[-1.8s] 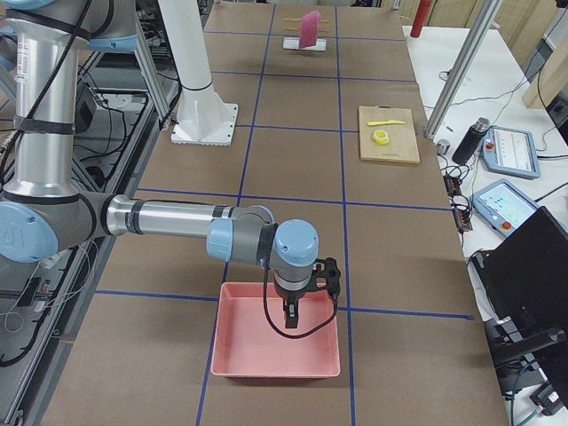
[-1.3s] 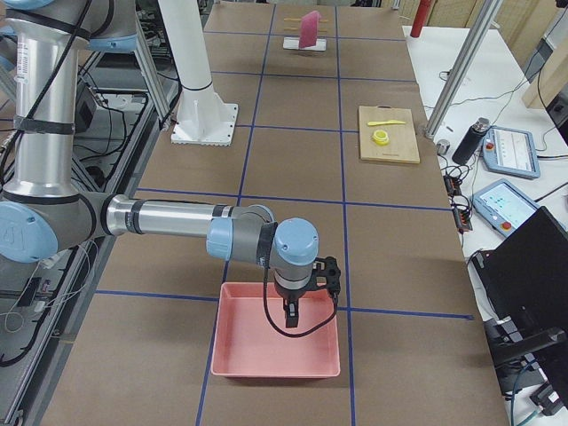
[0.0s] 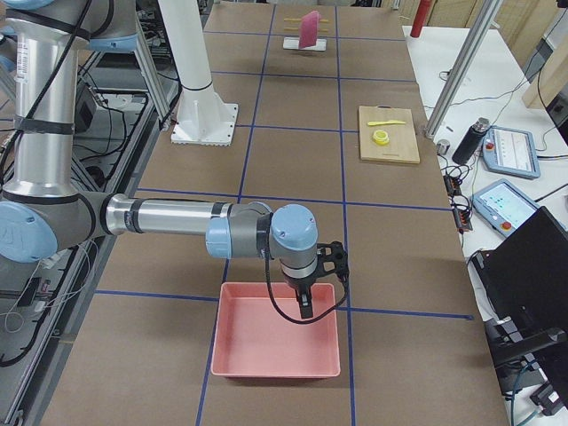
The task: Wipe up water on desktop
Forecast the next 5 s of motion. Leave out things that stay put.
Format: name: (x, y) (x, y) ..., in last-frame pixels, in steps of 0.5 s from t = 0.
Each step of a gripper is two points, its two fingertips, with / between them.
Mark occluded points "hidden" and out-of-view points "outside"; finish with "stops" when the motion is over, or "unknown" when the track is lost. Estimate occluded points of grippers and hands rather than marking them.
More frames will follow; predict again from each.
robot's left gripper: outside outside (326, 2)/(322, 5) (327, 1)/(325, 4) (326, 6)/(324, 9) (313, 12)/(311, 15) (311, 15)/(309, 18) (314, 18)/(313, 20) (315, 18)/(314, 20) (315, 19)/(315, 19) (320, 18)/(319, 19)

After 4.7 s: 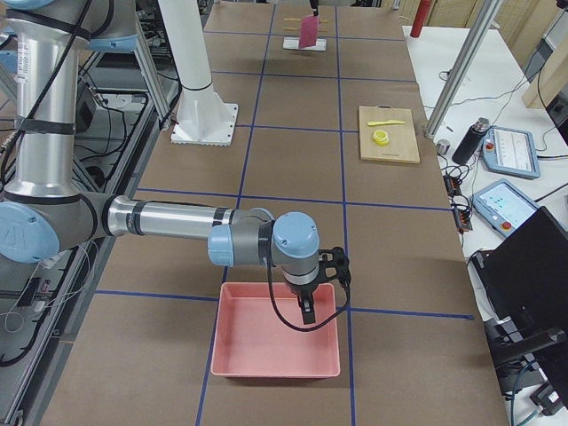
robot's left gripper: (317, 19)/(316, 19) (321, 16)/(319, 19) (320, 17)/(318, 21) (318, 20)/(316, 23) (317, 22)/(317, 23) (317, 22)/(317, 22) (318, 21)/(318, 21) (323, 19)/(323, 19) (329, 16)/(329, 16) (331, 21)/(331, 21) (329, 28)/(329, 28)
robot's right gripper: (302, 283)/(308, 316) (302, 284)/(308, 317) (302, 285)/(308, 317) (303, 287)/(309, 320) (305, 291)/(311, 324) (305, 291)/(312, 324) (306, 290)/(313, 323) (316, 277)/(323, 309) (329, 238)/(335, 269) (334, 189)/(337, 219) (338, 152)/(338, 181)

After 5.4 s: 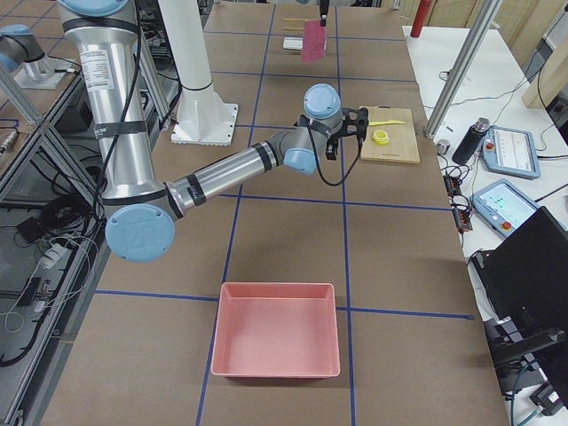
pink and grey cloth: (313, 41) (309, 54) (306, 62) (305, 63) (304, 63) (300, 60) (297, 56) (296, 52) (296, 47) (296, 44) (298, 43)
robot's left gripper: (324, 29)/(325, 28) (320, 37)/(321, 37) (313, 55)/(313, 55) (312, 53)/(312, 53) (312, 50)/(312, 49) (310, 48)/(310, 47) (307, 43)/(307, 42) (305, 38)/(305, 37) (305, 33)/(305, 32) (308, 29)/(308, 28) (310, 29)/(310, 27)
robot's right gripper: (337, 127)/(335, 153) (329, 89)/(326, 115) (316, 70)/(315, 96) (308, 60)/(307, 85) (300, 55)/(300, 80) (299, 52)/(298, 77) stops

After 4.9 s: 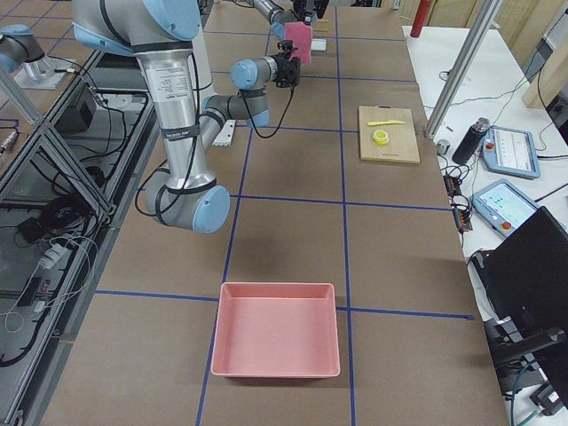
pink and grey cloth: (298, 43) (299, 43) (299, 43) (298, 52) (294, 70) (291, 89) (306, 79) (311, 87) (312, 94) (311, 98) (311, 103)
robot's left gripper: (309, 29)/(310, 28) (310, 29)/(311, 28) (310, 29)/(311, 28) (310, 28)/(310, 27) (311, 31)/(311, 29) (310, 42)/(316, 22) (320, 37)/(326, 18) (336, 25)/(339, 12) (346, 18)/(341, 12) (355, 7)/(348, 8) outside
robot's right gripper: (296, 50)/(295, 75) (296, 51)/(295, 72) (296, 56)/(296, 62) (296, 58)/(296, 58) (296, 57)/(296, 57) (297, 56)/(297, 56) (303, 58)/(303, 59) (311, 67)/(311, 67) (313, 70)/(313, 71) (314, 72)/(314, 72) (317, 75)/(317, 75)

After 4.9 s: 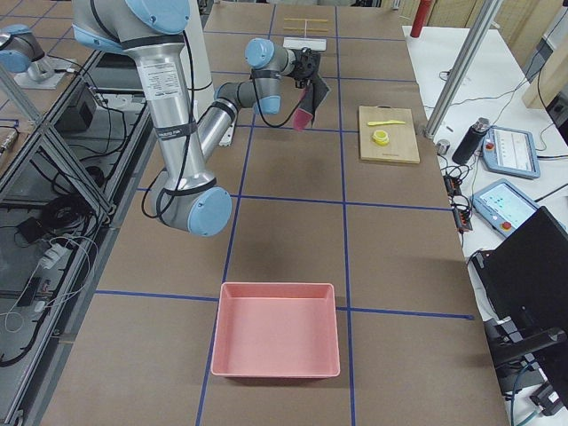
pink and grey cloth: (311, 100) (312, 110) (313, 120) (313, 130) (313, 138) (313, 143) (313, 145) (311, 145) (310, 145) (313, 165) (317, 189)
robot's left gripper: outside/(351, 2) outside outside outside outside stops
robot's right gripper: (316, 74)/(316, 74) (318, 85)/(318, 86) (318, 100)/(318, 100) (319, 107)/(319, 107) (321, 116)/(321, 116) (327, 129)/(327, 129) (316, 121)/(316, 121) (307, 113)/(307, 113) (307, 133)/(307, 134) (316, 169)/(316, 169) (317, 206)/(317, 206)

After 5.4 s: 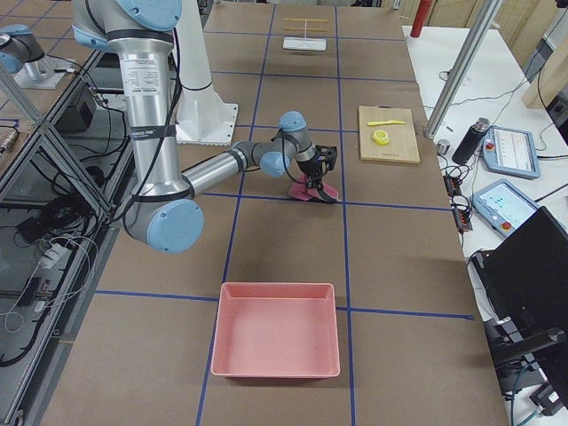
pink and grey cloth: (313, 190) (307, 166) (301, 142) (299, 136) (300, 146) (301, 157) (304, 176) (308, 197) (318, 213) (307, 239) (295, 267)
robot's right gripper: (320, 190)/(320, 190) (311, 140)/(311, 140) (300, 117)/(299, 117) (300, 106)/(300, 106) (293, 130)/(293, 130) (299, 159)/(299, 160) (307, 188)/(307, 188) (318, 194)/(317, 195) (325, 185)/(325, 185) (323, 201)/(323, 201) (303, 238)/(303, 238)

